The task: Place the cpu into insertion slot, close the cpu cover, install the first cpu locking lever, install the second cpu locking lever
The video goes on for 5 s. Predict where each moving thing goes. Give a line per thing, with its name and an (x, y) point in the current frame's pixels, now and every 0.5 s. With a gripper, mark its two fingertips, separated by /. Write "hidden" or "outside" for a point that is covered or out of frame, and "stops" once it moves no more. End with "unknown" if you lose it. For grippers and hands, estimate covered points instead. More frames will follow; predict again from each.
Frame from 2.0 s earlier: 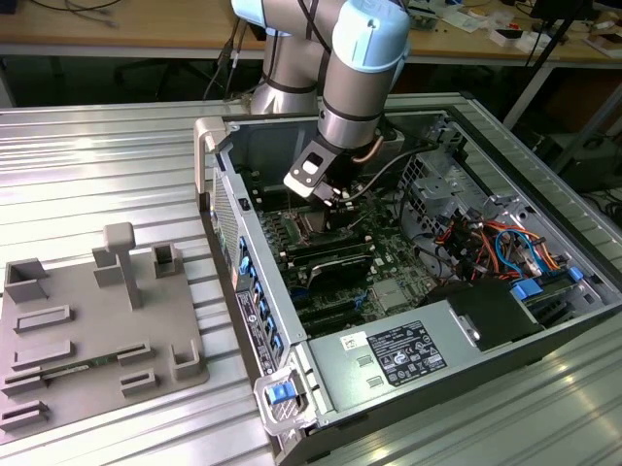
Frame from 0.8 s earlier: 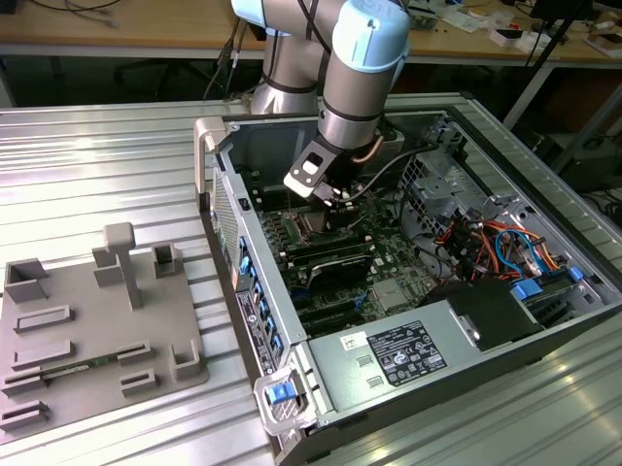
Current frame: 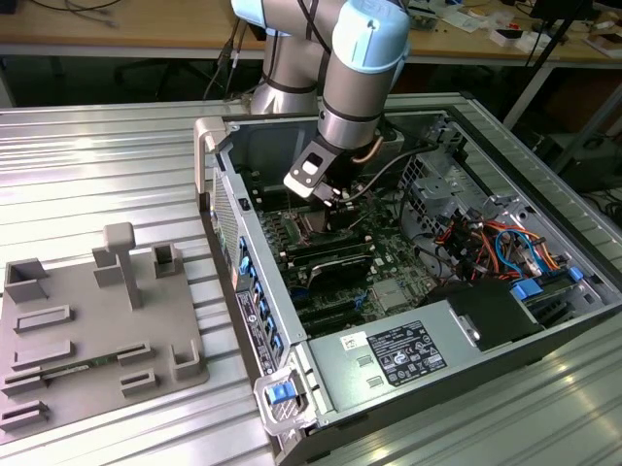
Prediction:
gripper: (331, 228)/(320, 206) (332, 227)/(321, 204) (333, 223)/(322, 200) (334, 220)/(323, 197) (332, 217)/(324, 202) (329, 211)/(327, 208) stops

